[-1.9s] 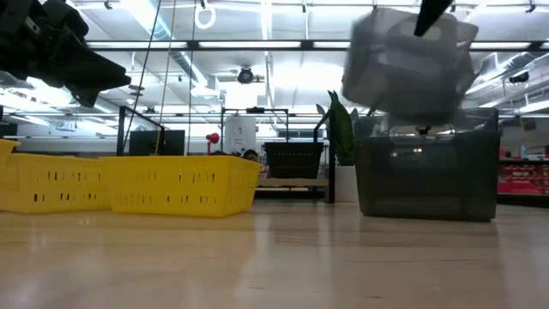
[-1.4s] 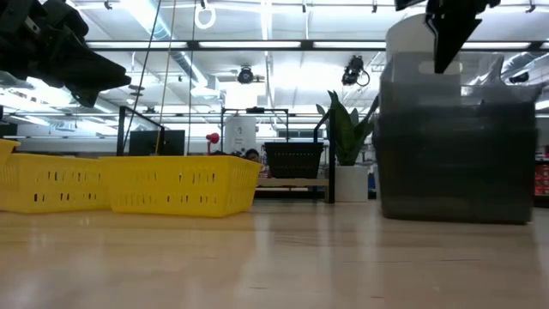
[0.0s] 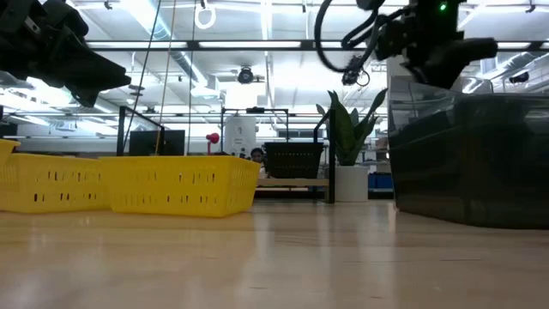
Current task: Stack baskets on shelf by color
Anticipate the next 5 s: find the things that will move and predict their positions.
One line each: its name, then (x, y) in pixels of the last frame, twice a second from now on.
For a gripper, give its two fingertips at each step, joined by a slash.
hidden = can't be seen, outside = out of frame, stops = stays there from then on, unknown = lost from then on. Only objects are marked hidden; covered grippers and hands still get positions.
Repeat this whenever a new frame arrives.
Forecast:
translucent gray plastic bin: (474, 137) (474, 136) (472, 128) (477, 128) (482, 128) (487, 129) (487, 135) (488, 140) (489, 141) (490, 141) (481, 133)
dark gray plastic bin stack: (480, 160) (480, 160) (480, 160) (483, 159) (486, 158) (489, 157) (488, 157) (488, 156) (489, 156) (490, 156) (481, 149)
robot's right gripper: (433, 116)/(428, 113) (433, 109)/(432, 109) (428, 93)/(428, 93) (428, 90)/(428, 90) (416, 92)/(416, 92) (432, 121)/(432, 121) (426, 138)/(420, 139) (423, 111)/(408, 115) (424, 136)/(405, 136) (413, 165)/(408, 165) (410, 160)/(409, 160)

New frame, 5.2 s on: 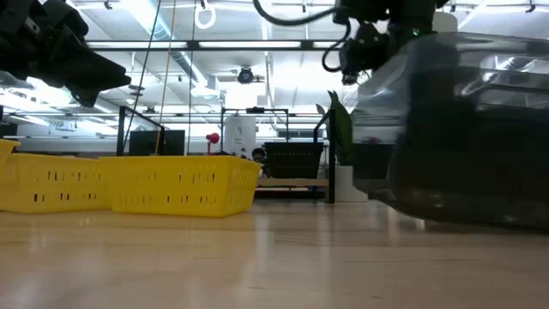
translucent gray plastic bin: (470, 124) (420, 64) (339, 36) (267, 51) (247, 58) (233, 65) (232, 90) (234, 115) (238, 114) (238, 116) (235, 125)
dark gray plastic bin stack: (470, 142) (415, 79) (334, 48) (264, 61) (243, 66) (230, 71) (229, 94) (230, 119) (234, 119) (234, 121) (233, 130)
robot's right gripper: (388, 143)/(387, 143) (353, 92)/(352, 93) (309, 56)/(309, 57) (260, 63)/(260, 63) (244, 61)/(244, 62) (238, 59)/(238, 60) (236, 53)/(236, 53) (234, 100)/(234, 100) (236, 94)/(236, 94) (237, 113)/(237, 113) (239, 121)/(239, 121)

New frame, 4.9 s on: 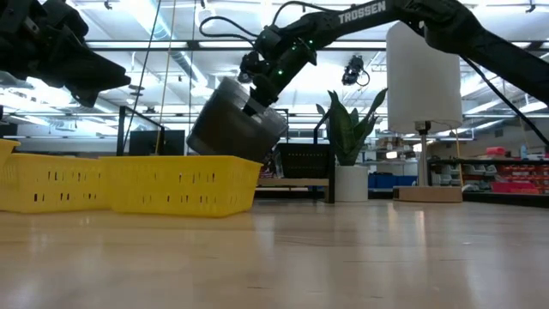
translucent gray plastic bin: (238, 122) (229, 133) (225, 136) stops
dark gray plastic bin stack: (235, 127) (228, 138) (224, 142) stops
robot's right gripper: (238, 116)/(238, 116) (236, 120)/(236, 120) (237, 119)/(238, 119) (237, 109)/(237, 109) (216, 80)/(214, 82) (236, 73)/(233, 79) (235, 87)/(231, 89) (226, 103)/(224, 103) (233, 115)/(231, 114) (247, 110)/(245, 109) (261, 118)/(259, 117)

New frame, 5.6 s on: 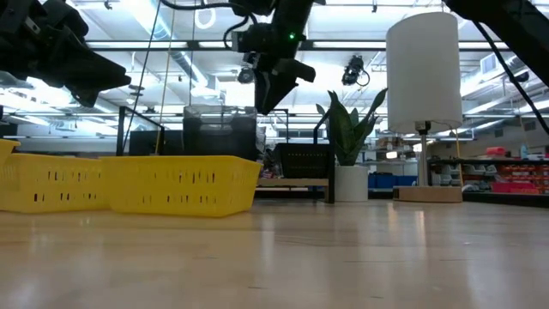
translucent gray plastic bin: (223, 139) (223, 139) (222, 141) (229, 140) (236, 140) (239, 141) stops
dark gray plastic bin stack: (223, 145) (223, 145) (222, 146) (229, 145) (235, 145) (238, 146) (241, 146) stops
robot's right gripper: (263, 114)/(256, 110) (246, 108)/(239, 104) (247, 110)/(245, 110) (252, 114)/(252, 114) (265, 115)/(265, 115) (269, 113)/(269, 113) (269, 112)/(267, 112) (271, 96)/(267, 97) (300, 47)/(297, 51) (344, 42)/(342, 47) (376, 29)/(373, 36)

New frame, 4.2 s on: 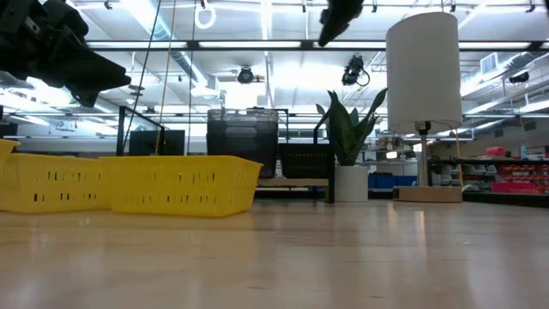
robot's left gripper: (131, 82)/(126, 74) (131, 82)/(126, 74) (131, 82)/(126, 74) (131, 82)/(126, 74) (131, 82)/(126, 74) (131, 81)/(126, 74) (131, 81)/(126, 74) (131, 82)/(126, 74) (131, 81)/(126, 74) (135, 50)/(130, 38) (135, 26)/(130, 11)
robot's right gripper: (317, 40)/(315, 45) (359, 37)/(356, 44) (382, 22)/(379, 30) (415, 13)/(410, 24) (424, 28)/(417, 37) stops

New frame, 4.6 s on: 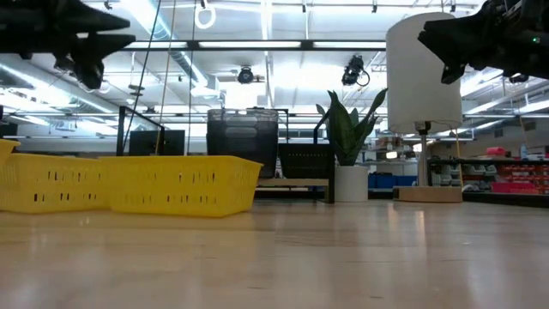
yellow slotted basket: (63, 183) (63, 183) (63, 183) (63, 183) (63, 183) (63, 183) (61, 183) (85, 156) (116, 122) (149, 99) (178, 127)
robot's left gripper: (136, 40)/(131, 27) (137, 27)/(133, 12) (145, 69)/(144, 57) (74, 110)/(74, 96) (36, 122)/(28, 115) (80, 151)/(83, 149) (62, 181)/(64, 186) (44, 181)/(44, 181) (70, 138)/(70, 138) (136, 96)/(136, 96) (152, 133)/(152, 133)

